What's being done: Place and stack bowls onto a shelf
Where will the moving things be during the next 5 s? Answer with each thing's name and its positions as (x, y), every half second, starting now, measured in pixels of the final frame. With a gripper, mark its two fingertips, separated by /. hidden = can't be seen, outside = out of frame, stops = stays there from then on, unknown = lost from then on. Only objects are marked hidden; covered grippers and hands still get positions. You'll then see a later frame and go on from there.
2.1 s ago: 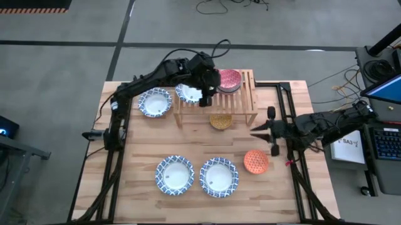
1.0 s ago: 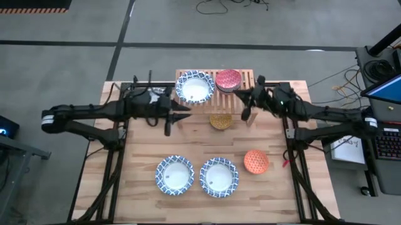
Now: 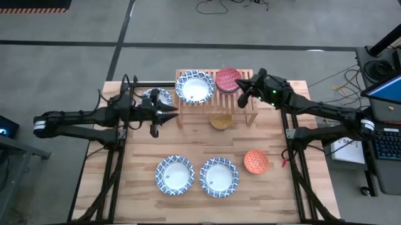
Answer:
robot's left gripper: (178, 109)/(178, 113) (169, 109)/(171, 111) (157, 117)/(159, 119) (155, 119)/(157, 121) (156, 112)/(160, 118) (150, 117)/(154, 123) (149, 115)/(152, 120) (150, 117)/(152, 120) (144, 124)/(144, 124) (146, 122)/(146, 123) (146, 121)/(149, 127)
robot's right gripper: (236, 80)/(236, 80) (240, 101)/(240, 101) (238, 116)/(238, 116) (238, 116)/(238, 116) (238, 119)/(238, 119) (238, 119)/(238, 119) (237, 119)/(237, 119) (237, 123)/(237, 123) (237, 125)/(237, 125) stops

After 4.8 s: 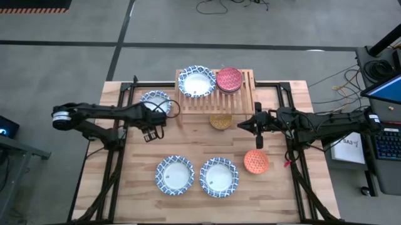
blue patterned paper bowl: (155, 105) (155, 105) (155, 105) (155, 105) (155, 105) (155, 105) (155, 105) (155, 106) (154, 114) (153, 123) (155, 121)
robot's left gripper: (147, 121)/(148, 125) (146, 121)/(149, 128) (150, 122)/(152, 129) (160, 129)/(162, 135) (160, 122)/(161, 128) (158, 117)/(160, 122) (157, 115)/(159, 120) (158, 117)/(158, 119) (156, 131)/(156, 132) (157, 132)/(158, 138) (152, 136)/(153, 140)
robot's right gripper: (237, 126)/(237, 126) (238, 132)/(238, 132) stops

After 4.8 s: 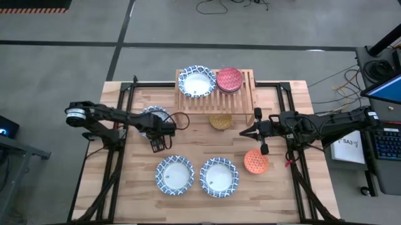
blue patterned paper bowl: (155, 122) (154, 119) (172, 98) (188, 72) (195, 71) (196, 78) stops
robot's left gripper: (155, 133)/(157, 140) (150, 136)/(150, 136) (160, 115)/(160, 115) (182, 86)/(182, 86) (190, 84)/(190, 85) (189, 81)/(190, 88) (177, 90)/(179, 98) (182, 114)/(184, 121) (176, 115)/(179, 122) stops
robot's right gripper: (240, 134)/(240, 134) (239, 134)/(239, 134) (239, 134)/(239, 134) (239, 134)/(239, 134) (239, 134)/(239, 134) (239, 134)/(239, 134) (239, 135)/(239, 135) (228, 133)/(228, 133) (229, 133)/(229, 133) (249, 157)/(249, 157) (244, 172)/(247, 170)

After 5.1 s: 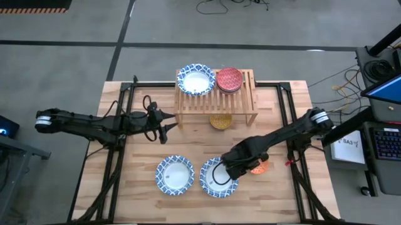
orange patterned bowl: (256, 161) (256, 162) (257, 159) hidden (229, 111) (231, 94) (234, 66) (230, 70) (227, 74) stops
robot's right gripper: (243, 173)/(248, 170) (244, 171)/(249, 167) (246, 166)/(246, 166) (251, 158)/(252, 158) (232, 141)/(232, 141) (226, 102)/(226, 102) (231, 83)/(231, 83) (227, 87)/(227, 87) (229, 88)/(229, 87) (230, 86)/(231, 82) (234, 83)/(235, 80)

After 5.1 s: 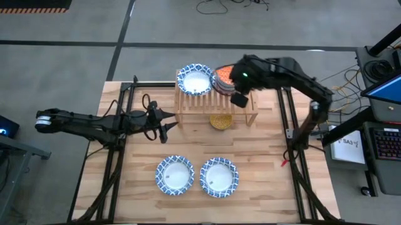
blue patterned paper bowl: (175, 175) (175, 175) (175, 175) (175, 176) (175, 177) (174, 177) (174, 174) (183, 137) (184, 86) (187, 72) (190, 72)
robot's left gripper: (176, 115)/(179, 122) (177, 114)/(179, 121) (178, 119)/(179, 126) (169, 145)/(171, 149) (167, 161)/(169, 167) (166, 163)/(168, 167) (168, 164)/(168, 164) (171, 128)/(171, 128) (169, 81)/(169, 81) (174, 68)/(174, 68) (178, 65)/(179, 65)
robot's right gripper: (234, 85)/(236, 82) (229, 120)/(230, 118) (229, 147)/(229, 144) (224, 154)/(224, 152) (223, 154)/(222, 152) (223, 154)/(223, 152) (224, 155)/(224, 152) (229, 153)/(229, 151) stops

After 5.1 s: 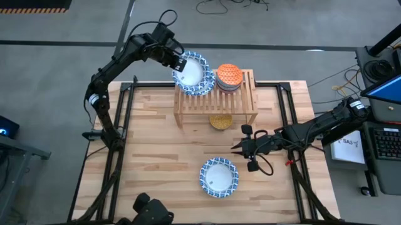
robot's left gripper: (178, 64)/(179, 65) (176, 62)/(182, 65) (169, 66)/(171, 70) (176, 79)/(176, 79) (173, 95)/(173, 95) (181, 120)/(181, 120) stops
robot's right gripper: (231, 152)/(231, 150) (231, 152)/(231, 150) (231, 152)/(231, 150) (231, 152)/(231, 150) (228, 153)/(228, 150) (226, 145)/(226, 143) (217, 139)/(218, 137) (215, 142)/(216, 140) (217, 138)/(219, 132) (220, 132)/(222, 127) (220, 130)/(222, 125)

